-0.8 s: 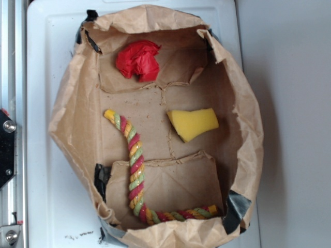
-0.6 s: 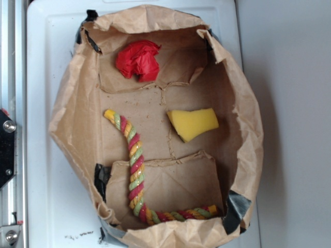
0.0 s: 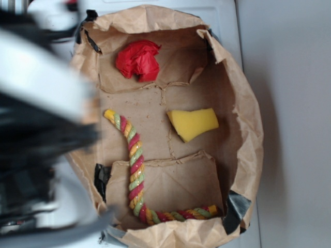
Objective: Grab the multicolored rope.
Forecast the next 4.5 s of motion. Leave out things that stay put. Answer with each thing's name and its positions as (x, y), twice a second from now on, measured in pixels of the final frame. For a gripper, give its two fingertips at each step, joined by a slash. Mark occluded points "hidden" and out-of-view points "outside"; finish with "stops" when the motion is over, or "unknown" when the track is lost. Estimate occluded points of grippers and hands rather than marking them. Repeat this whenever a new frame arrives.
multicolored twisted rope: (144, 182) (144, 182) (144, 182) (144, 182) (144, 182) (144, 182) (144, 182) (148, 184) (142, 185) (161, 145)
black robot gripper: (5, 150)/(59, 134) (136, 132)/(200, 105) (129, 132)/(194, 111) (120, 147)/(185, 128) (112, 168)/(171, 142) (111, 191)/(159, 156) (123, 194)/(163, 163) (134, 185)/(152, 172) (125, 184)/(139, 174) (146, 137)/(161, 126)

